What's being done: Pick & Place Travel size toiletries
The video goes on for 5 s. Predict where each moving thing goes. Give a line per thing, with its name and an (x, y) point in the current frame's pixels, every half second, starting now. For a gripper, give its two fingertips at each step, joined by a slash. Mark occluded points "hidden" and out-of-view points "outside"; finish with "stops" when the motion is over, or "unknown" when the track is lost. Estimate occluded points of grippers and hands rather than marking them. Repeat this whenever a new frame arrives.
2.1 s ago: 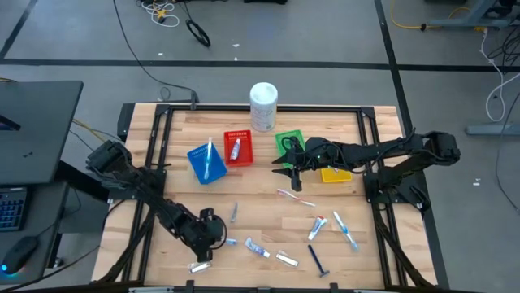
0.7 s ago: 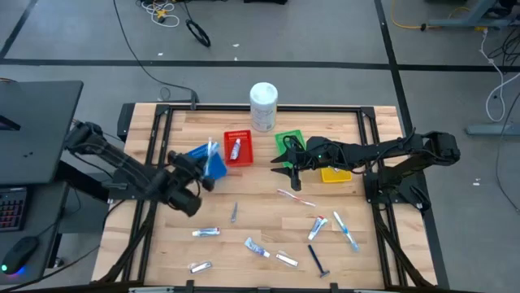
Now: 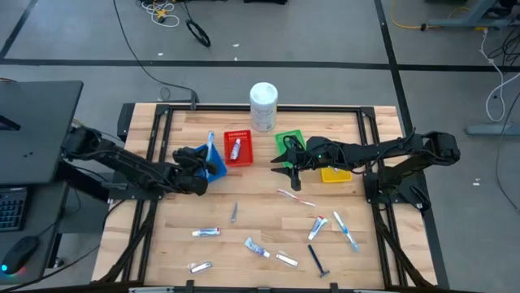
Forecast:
robot's left gripper: (208, 147)/(208, 147) (209, 152)/(210, 153) (206, 150)/(211, 152) (225, 160)/(229, 164) (229, 191)/(231, 198) (226, 210)/(227, 218) (228, 216)/(230, 225) (221, 226)/(224, 235) (217, 229)/(220, 238) (215, 226)/(217, 235) (216, 223)/(219, 232)
robot's right gripper: (271, 170)/(271, 162) (271, 170)/(271, 162) (271, 170)/(271, 162) (270, 166)/(271, 158) (265, 175)/(265, 167) (265, 180)/(266, 171) (265, 178)/(265, 169) (265, 174)/(265, 164) stops

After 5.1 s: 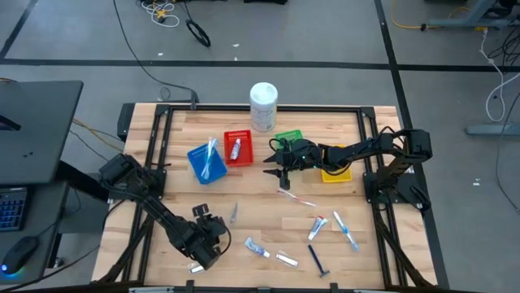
robot's left gripper: (217, 222)/(219, 231) (219, 219)/(222, 228) (219, 221)/(222, 230) (217, 223)/(219, 231) (226, 215)/(226, 215) (222, 221)/(224, 226) (214, 227)/(217, 237) (213, 224)/(215, 233) (216, 224)/(216, 224) (227, 173)/(227, 174) (252, 142)/(252, 142)

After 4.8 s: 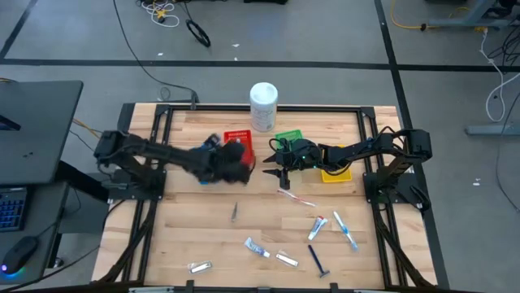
robot's left gripper: (237, 147)/(238, 148) (244, 139)/(244, 140) (237, 141)/(241, 145) (225, 144)/(228, 148) (223, 167)/(225, 172) (225, 174)/(227, 179) (225, 174)/(227, 179) (231, 156)/(233, 161) (231, 131)/(234, 136) (227, 125)/(231, 130) (227, 126)/(230, 131)
robot's right gripper: (263, 171)/(264, 162) (264, 172)/(264, 162) (263, 171)/(263, 162) (263, 176)/(263, 167) (274, 185)/(276, 175) (290, 221)/(286, 212) (311, 247)/(311, 239) (319, 254)/(324, 249) (312, 257)/(318, 251) (309, 258)/(316, 251) (314, 251)/(319, 245)

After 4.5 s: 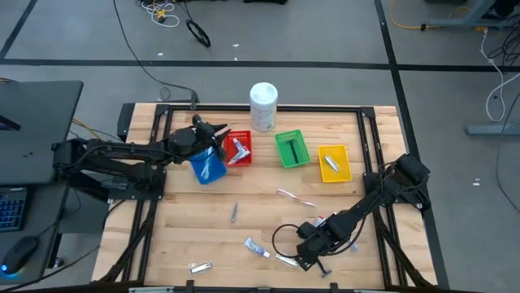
dark blue razor: (318, 261) (321, 258) (323, 255) (326, 251) (326, 252) (327, 254) (329, 257) (329, 257) (330, 256) (333, 254) (322, 246)
robot's left gripper: (227, 125)/(231, 130) (227, 126)/(230, 131) (229, 130)/(232, 135) (229, 132)/(232, 137) stops
robot's right gripper: (309, 258)/(316, 251) (314, 251)/(319, 245) (315, 249)/(320, 242) (313, 245)/(316, 238) (307, 239)/(310, 235) (317, 243)/(319, 239) (321, 244)/(324, 240) (326, 249)/(330, 245) (325, 248)/(328, 245) (324, 244)/(327, 242) (316, 239)/(318, 238)

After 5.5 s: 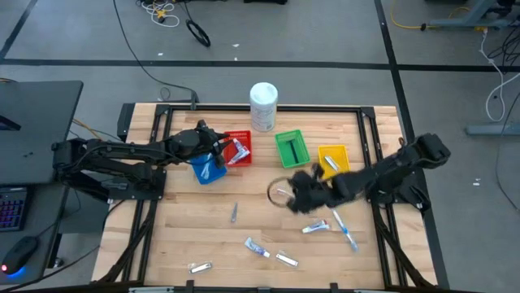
wrapped silver nail clipper: (287, 260) (287, 260) (287, 260) (287, 260) (287, 260) (287, 260) (287, 260) (287, 260) (287, 259) (287, 257) (302, 209)
robot's left gripper: (230, 135)/(232, 140) (230, 135)/(232, 140) (230, 135)/(232, 140) (230, 135)/(232, 140) (234, 144)/(236, 148) (237, 159)/(239, 164) (238, 170)/(239, 175) (237, 173)/(237, 178) (236, 174)/(236, 180) (236, 174)/(236, 179) (235, 169)/(237, 174)
robot's right gripper: (289, 185)/(291, 183) (285, 140)/(287, 138) (287, 147)/(289, 145) (285, 148)/(288, 145) (284, 184)/(285, 180) (276, 229)/(274, 223) (279, 255)/(277, 245) (283, 262)/(284, 253) (290, 263)/(292, 254) (291, 257)/(292, 253) (301, 210)/(302, 207)

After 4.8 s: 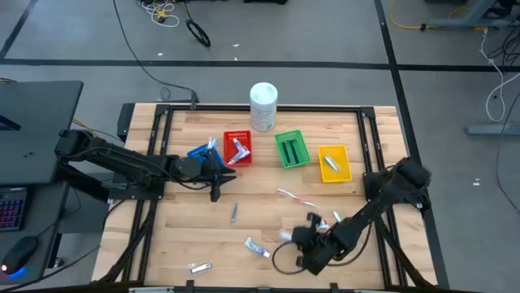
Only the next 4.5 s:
wrapped silver nail clipper: (290, 237) (321, 167) hidden hidden hidden (330, 168) (329, 168) (329, 168) hidden hidden
pink and white toothbrush: (296, 198) (296, 198) (296, 198) (296, 198) (296, 198) (296, 198) (296, 198) (296, 198) (283, 179) (270, 160)
robot's left gripper: (235, 171)/(236, 176) (238, 167)/(239, 173) (238, 163)/(239, 169) (238, 162)/(239, 168) (238, 155)/(239, 161) stops
robot's right gripper: (293, 241)/(294, 237) (323, 172)/(326, 170) (342, 165)/(345, 163) (336, 172)/(339, 169) (330, 174)/(335, 171) (312, 167)/(316, 162) (297, 187)/(299, 181) (299, 202)/(300, 197) (295, 201)/(295, 200) (271, 163)/(271, 163)

